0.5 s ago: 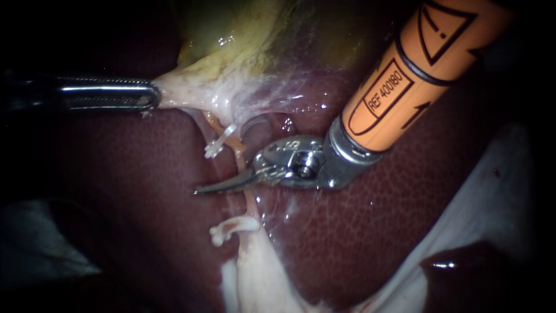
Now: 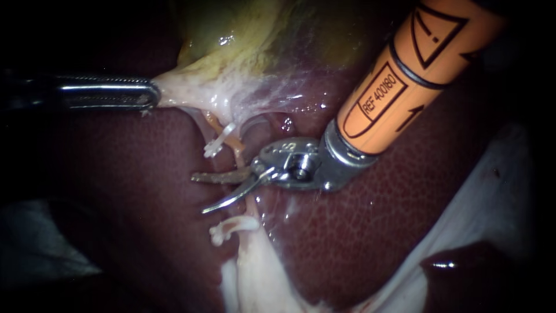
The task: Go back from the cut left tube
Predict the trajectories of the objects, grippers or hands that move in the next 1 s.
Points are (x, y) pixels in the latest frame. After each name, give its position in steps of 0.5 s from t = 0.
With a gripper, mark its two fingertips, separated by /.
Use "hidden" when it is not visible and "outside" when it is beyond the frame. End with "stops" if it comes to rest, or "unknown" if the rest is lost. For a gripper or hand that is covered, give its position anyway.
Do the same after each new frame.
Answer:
right gripper: (191, 177)/(202, 212) (223, 194)/(231, 234) (322, 151)/(327, 204)

